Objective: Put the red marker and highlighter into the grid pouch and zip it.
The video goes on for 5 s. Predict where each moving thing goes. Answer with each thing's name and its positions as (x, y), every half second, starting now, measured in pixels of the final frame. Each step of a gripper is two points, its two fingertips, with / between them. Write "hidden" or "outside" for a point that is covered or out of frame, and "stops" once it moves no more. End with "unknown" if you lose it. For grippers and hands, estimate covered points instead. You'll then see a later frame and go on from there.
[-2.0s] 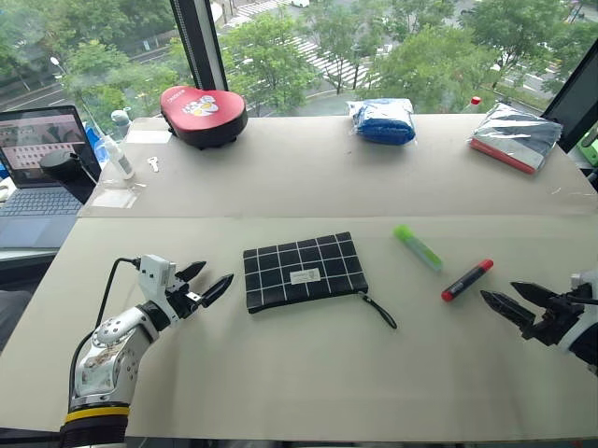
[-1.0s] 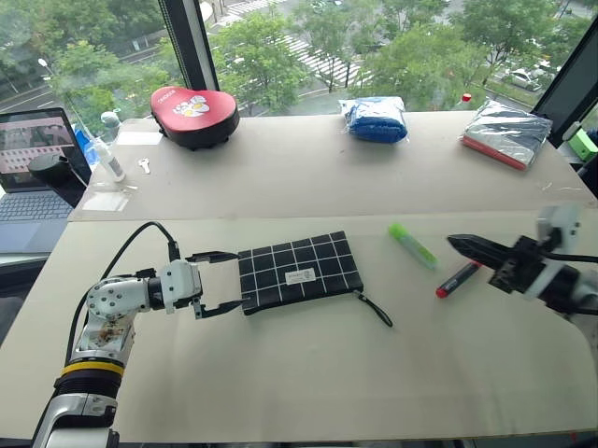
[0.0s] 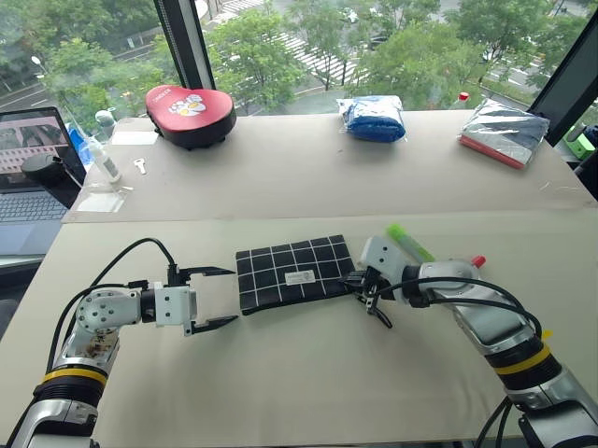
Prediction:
black grid pouch: (296, 273) (300, 274) (300, 274) (300, 274) (300, 267) (302, 238) (310, 231) stops
left gripper: (235, 273)/(238, 316) (246, 272)/(249, 315) (265, 268)/(264, 309) (269, 284)/(269, 307) (268, 285)/(268, 289) (271, 262)/(271, 266) (278, 250)/(278, 254) (278, 252)/(278, 256) (279, 251)/(279, 254) stops
right gripper: (338, 282)/(343, 278) (340, 282)/(344, 278) (340, 282)/(344, 278) (339, 282)/(343, 278) (340, 282)/(344, 278) (357, 221)/(370, 209) (352, 255)/(370, 244) (351, 251)/(366, 241) (336, 249)/(339, 247) (313, 250)/(316, 248) (290, 251)/(292, 248)

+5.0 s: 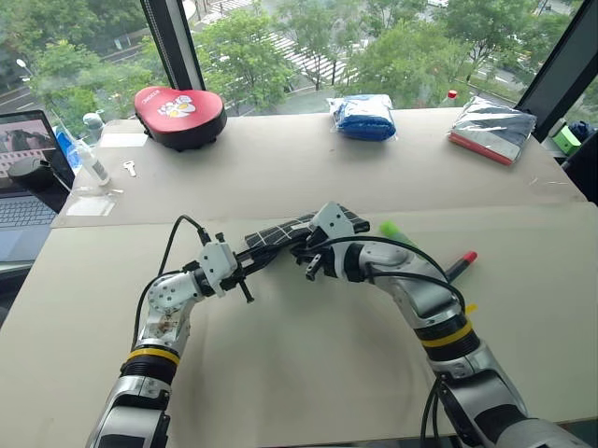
black grid pouch: (307, 230) (310, 224) (313, 217) (318, 230) stops
red and black marker: (452, 273) (453, 272) (455, 273) (454, 273) (457, 274) (457, 274) (457, 274) hidden (474, 279) (462, 195) (434, 210)
left gripper: (278, 246)/(279, 250) (282, 245)/(283, 248) (286, 243)/(287, 246) (286, 247)/(286, 251) stops
right gripper: (290, 251)/(292, 248) (289, 256)/(296, 244) (291, 262)/(305, 240) (373, 285)/(390, 263) (460, 244)/(492, 239) (459, 248)/(492, 247) (450, 270)/(479, 270) (446, 285)/(474, 282) (468, 283)/(477, 283) (460, 207)/(469, 205) (437, 220)/(443, 215)

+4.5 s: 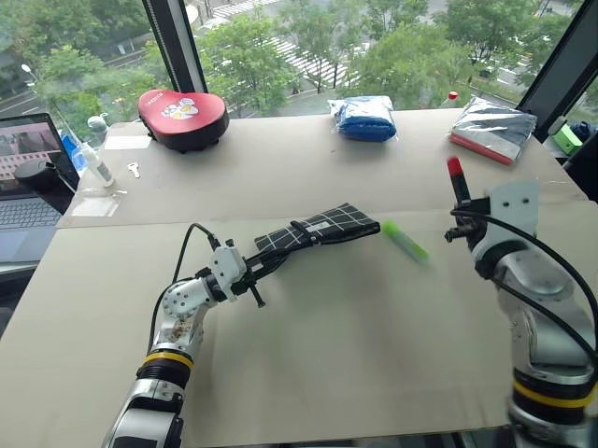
red and black marker: (462, 195) (434, 210) (406, 226) (376, 237) (347, 236) hidden hidden hidden hidden hidden hidden
green highlighter: (405, 242) (405, 242) (406, 242) (405, 243) (407, 243) (405, 242) hidden hidden (403, 242) (408, 233) (413, 214)
right gripper: (460, 207)/(469, 205) (437, 220)/(443, 215) (414, 232)/(417, 225) (386, 242)/(388, 231) (340, 241)/(342, 232) (320, 247)/(323, 231) (347, 246)/(354, 204) (384, 248)/(404, 218) (399, 252)/(425, 232) (410, 245)/(424, 236) (417, 231)/(429, 213)

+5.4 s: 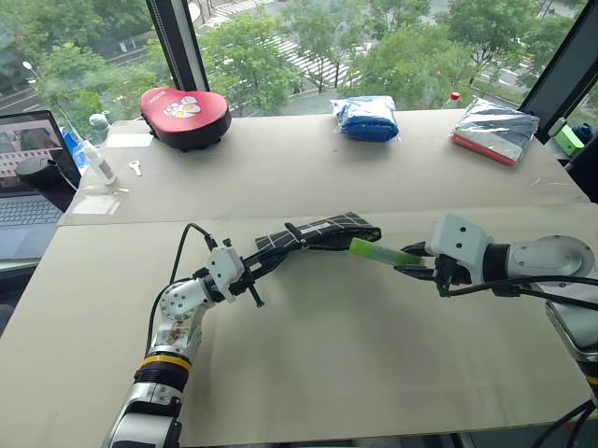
black grid pouch: (319, 235) (317, 235) (316, 236) (313, 236) (314, 234) (314, 234) (314, 236) (315, 237) (323, 237) (331, 236) (325, 235)
green highlighter: (387, 255) (373, 251) (354, 249) hidden hidden hidden hidden hidden hidden hidden hidden
left gripper: (287, 250)/(287, 254) (287, 251)/(287, 255) (286, 251)/(286, 255) (286, 250)/(286, 254) (287, 250)/(287, 254) (287, 251)/(287, 254) (287, 252)/(287, 256) (290, 253)/(290, 257) (294, 253)/(294, 257) (299, 253)/(299, 257) (294, 253)/(294, 257)
right gripper: (393, 268)/(401, 249) (379, 262)/(386, 244) (355, 258)/(360, 241) (319, 250)/(323, 239) (332, 253)/(338, 229) (333, 250)/(341, 224) (291, 242)/(303, 232) (294, 241)/(301, 236) (323, 234)/(327, 230) (374, 223)/(379, 220) (386, 218)/(404, 212)

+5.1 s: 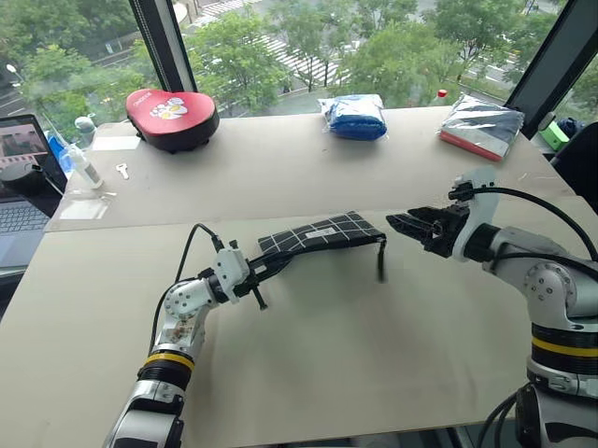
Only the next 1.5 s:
black grid pouch: (323, 235) (331, 254) (338, 274) (335, 278)
left gripper: (292, 253)/(292, 257) (299, 270)/(299, 277) (294, 266)/(301, 283) (279, 245)/(293, 268)
right gripper: (386, 217)/(407, 211) (414, 281)/(433, 265) (426, 296)/(445, 278) (430, 291)/(448, 273)

